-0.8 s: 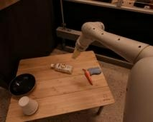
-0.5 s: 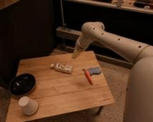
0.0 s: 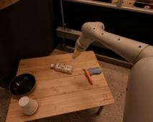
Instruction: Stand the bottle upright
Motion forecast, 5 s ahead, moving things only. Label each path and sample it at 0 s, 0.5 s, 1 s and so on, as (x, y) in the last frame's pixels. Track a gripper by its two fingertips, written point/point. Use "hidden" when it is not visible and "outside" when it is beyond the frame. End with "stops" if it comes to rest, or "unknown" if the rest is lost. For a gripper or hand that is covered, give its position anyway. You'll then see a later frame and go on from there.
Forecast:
robot's right gripper: (72, 58)/(75, 48) (72, 58)/(75, 48) (72, 58)/(75, 48) (72, 58)/(75, 48) (70, 56)/(73, 45) (65, 55)/(69, 46) (61, 57)/(65, 47) (58, 60)/(61, 50) (55, 62)/(58, 53) (54, 63)/(57, 54) (52, 65)/(55, 56)

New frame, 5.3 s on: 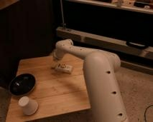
small plastic bottle with white cap: (62, 68) (62, 68) (62, 68) (62, 68) (62, 68) (63, 67) (65, 66) (67, 64) (69, 62) (70, 61) (69, 62)
robot's right gripper: (51, 66)/(53, 57) (50, 68)/(52, 59) (50, 69)/(52, 60) (50, 70)/(53, 61) (50, 69)/(52, 60) (51, 68)/(52, 62) (52, 66)/(53, 64) (54, 61)/(54, 59) (58, 57)/(59, 54) (60, 54)/(61, 52) (60, 55)/(61, 52)

